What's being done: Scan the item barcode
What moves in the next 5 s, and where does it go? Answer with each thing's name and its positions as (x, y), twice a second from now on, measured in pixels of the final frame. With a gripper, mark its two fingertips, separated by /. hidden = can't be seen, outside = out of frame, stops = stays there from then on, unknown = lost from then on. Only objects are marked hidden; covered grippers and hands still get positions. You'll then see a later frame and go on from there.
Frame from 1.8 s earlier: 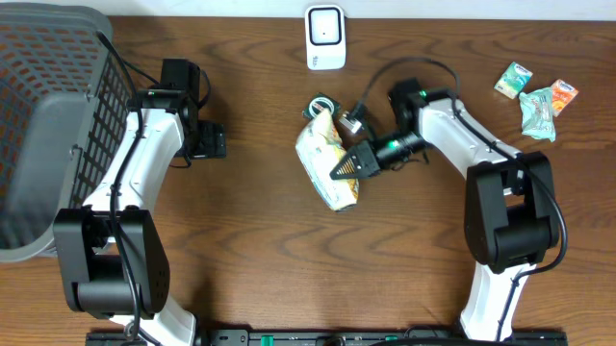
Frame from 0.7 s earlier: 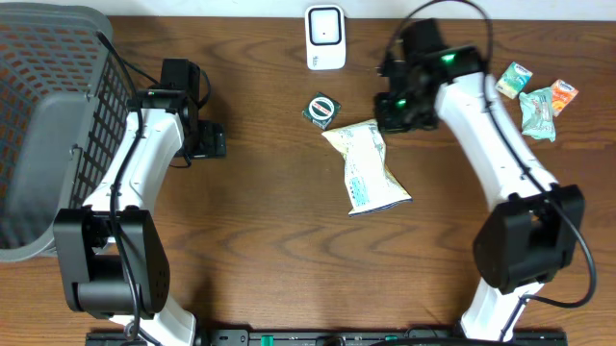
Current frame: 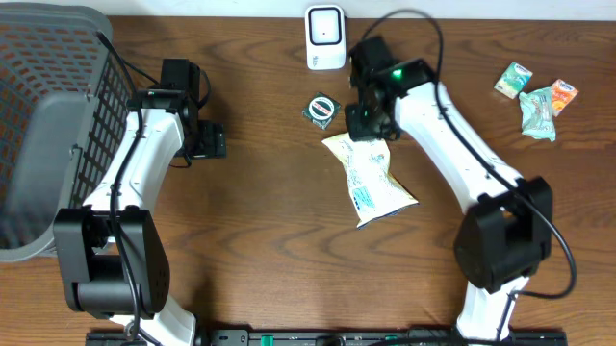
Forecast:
white and yellow snack bag: (370, 178) (372, 178) (374, 179) (375, 179) (375, 179) (377, 181) (377, 181) (377, 181) (377, 181) (385, 189) (386, 189)
robot's right gripper: (361, 133)/(364, 132) (336, 157)/(338, 157) (371, 147)/(374, 147) (361, 181)/(366, 180) (382, 184)/(390, 182) (392, 201)/(394, 201) (357, 155)/(357, 155) (361, 158)/(362, 158) (390, 180)/(390, 180) (390, 158)/(436, 155) (378, 192)/(409, 194)

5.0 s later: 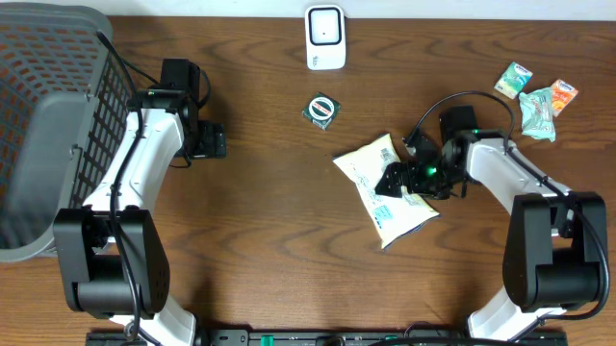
white and yellow snack bag: (386, 189) (367, 175) (354, 167) (354, 166) (356, 165) (349, 165) (349, 154) (356, 135) (372, 148) (382, 152) (382, 160)
robot's right gripper: (378, 192)/(409, 194) (376, 190)/(376, 190) (376, 149)/(376, 149) (379, 151)/(388, 147) (392, 159)/(431, 171) (367, 161)/(397, 171) (363, 153)/(363, 153) (385, 117)/(385, 117) (394, 127)/(394, 127) (403, 124)/(403, 124) (388, 132)/(410, 143)

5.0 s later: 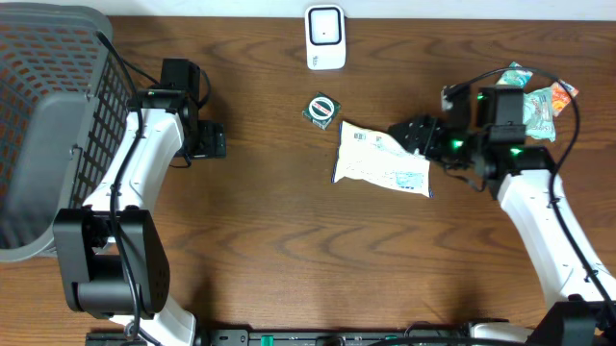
white and yellow snack bag: (382, 160) (382, 160) (373, 154) (368, 151) (359, 147) (360, 131) (364, 113) (369, 94) (364, 100) (382, 114) (403, 123)
robot's right gripper: (388, 132)/(410, 143) (373, 179)/(395, 196) (390, 153)/(411, 176) (382, 142)/(406, 164) (365, 154)/(369, 157) (371, 140)/(371, 140) (381, 103)/(381, 103) (377, 101)/(377, 101) (371, 105)/(371, 105) (392, 133)/(392, 133) (428, 115)/(428, 115)

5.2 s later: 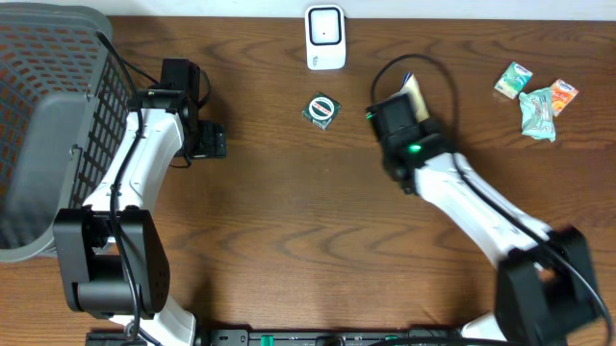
white and yellow snack bag: (409, 125) (383, 159) (371, 175) (368, 174) (361, 153) (364, 64) (339, 28) (327, 10) (399, 14) (520, 82) (520, 94)
robot's right gripper: (424, 136)/(424, 136) (350, 171)/(373, 152) (376, 142)/(415, 130) (363, 167)/(390, 165) (361, 160)/(361, 160) (372, 39)/(372, 39) (347, 8)/(347, 8) outside outside (536, 45)/(567, 56) (485, 24)/(528, 34)

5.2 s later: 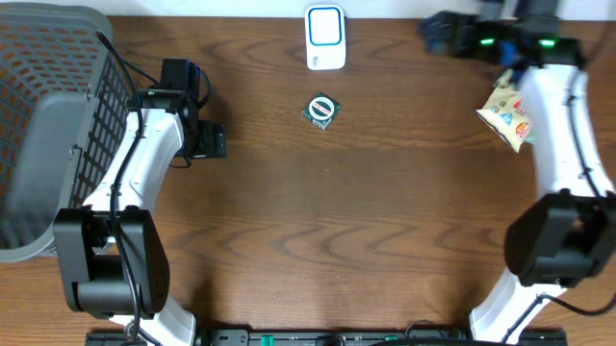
small dark green box with round white logo: (321, 110) (321, 110) (321, 110) (321, 110) (320, 109) (330, 110) (339, 111) (340, 111) hidden hidden hidden
robot's right gripper: (408, 31)/(446, 34) (297, 84)/(334, 85) (305, 81)/(338, 92) (307, 99)/(342, 114) (314, 110)/(344, 122) (330, 102)/(359, 108) (334, 111)/(361, 115) (334, 110)/(362, 112) (338, 110)/(360, 112) (331, 74)/(356, 74) outside

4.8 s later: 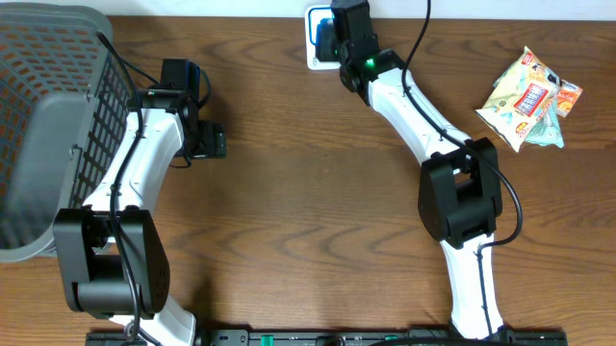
small dark green box with round white logo: hidden (329, 96) (329, 96) hidden (330, 97) (330, 84) (320, 31) (314, 37) (326, 81) (335, 96) (337, 99)
robot's right gripper: (321, 28)/(346, 28) outside (302, 70)/(338, 62) (316, 107)/(354, 98) (320, 106)/(342, 101) (322, 92)/(340, 89) (321, 31)/(332, 45) (309, 35)/(307, 55) (333, 18)/(327, 39) (330, 23)/(327, 47) (332, 27)/(367, 49)

